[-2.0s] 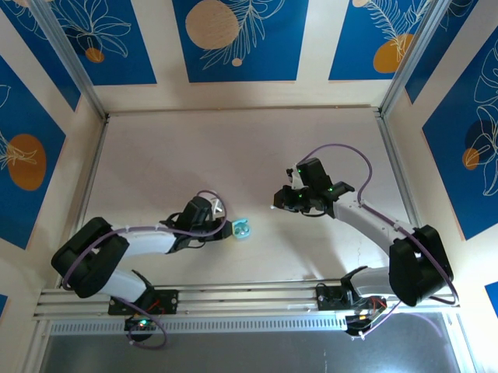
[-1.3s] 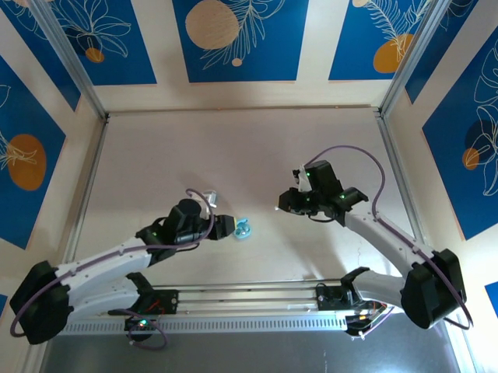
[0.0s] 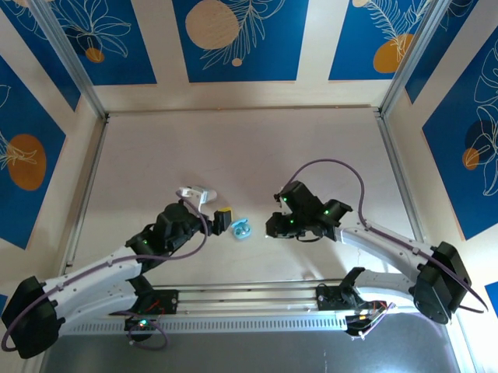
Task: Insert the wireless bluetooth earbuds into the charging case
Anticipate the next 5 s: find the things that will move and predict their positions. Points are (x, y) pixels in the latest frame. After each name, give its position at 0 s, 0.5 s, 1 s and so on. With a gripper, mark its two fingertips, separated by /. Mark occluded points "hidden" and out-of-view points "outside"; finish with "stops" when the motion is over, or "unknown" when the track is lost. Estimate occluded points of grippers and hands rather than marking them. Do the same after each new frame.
robot's left gripper: (204, 199)/(228, 208) (195, 200)/(217, 201) (189, 198)/(210, 196) stops
robot's right gripper: (268, 230)/(271, 230) (255, 231)/(258, 231) (245, 231)/(247, 231) (242, 232)/(244, 232) (238, 229)/(240, 229) (238, 228)/(240, 228) (238, 228)/(241, 228) stops

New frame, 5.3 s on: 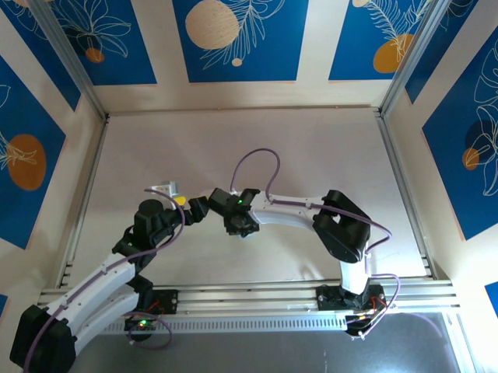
blue charging case: (244, 229) (244, 229) (244, 228) (244, 228) (244, 229) (244, 230) (244, 231) (244, 231) (244, 231) (245, 225) (246, 216)
robot's left gripper: (185, 198)/(206, 196) (189, 198)/(209, 198) (211, 197)/(225, 198) (235, 200)/(238, 200) (246, 213)/(249, 213) (246, 224)/(249, 224) (223, 205)/(234, 206) (186, 208)/(210, 208) (177, 211)/(202, 211) (175, 213)/(200, 212) (174, 213)/(199, 212)
robot's right gripper: (237, 227)/(244, 226) (237, 221)/(248, 220) (262, 231)/(269, 232) (257, 236)/(257, 236) (256, 240)/(256, 240) (256, 240)/(256, 240) (250, 234)/(258, 234) (240, 231)/(264, 227) (234, 231)/(256, 225) (239, 231)/(253, 227) (238, 208)/(253, 205)

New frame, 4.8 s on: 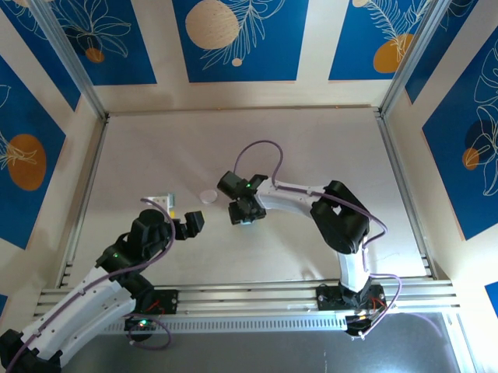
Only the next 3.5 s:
blue charging case: (246, 218) (245, 206) (244, 197) stops
robot's left gripper: (174, 213)/(199, 212) (173, 213)/(198, 212) (173, 213)/(199, 212) (161, 191)/(189, 189) (134, 180)/(163, 174) (139, 186)/(166, 183) (144, 180)/(171, 180) (146, 177)/(173, 178)
robot's right gripper: (239, 218)/(254, 214) (238, 197)/(252, 194) (234, 197)/(252, 193) (246, 186)/(273, 182) (312, 183)/(340, 187) (331, 190)/(357, 197) (327, 179)/(353, 183) (311, 177)/(336, 175)

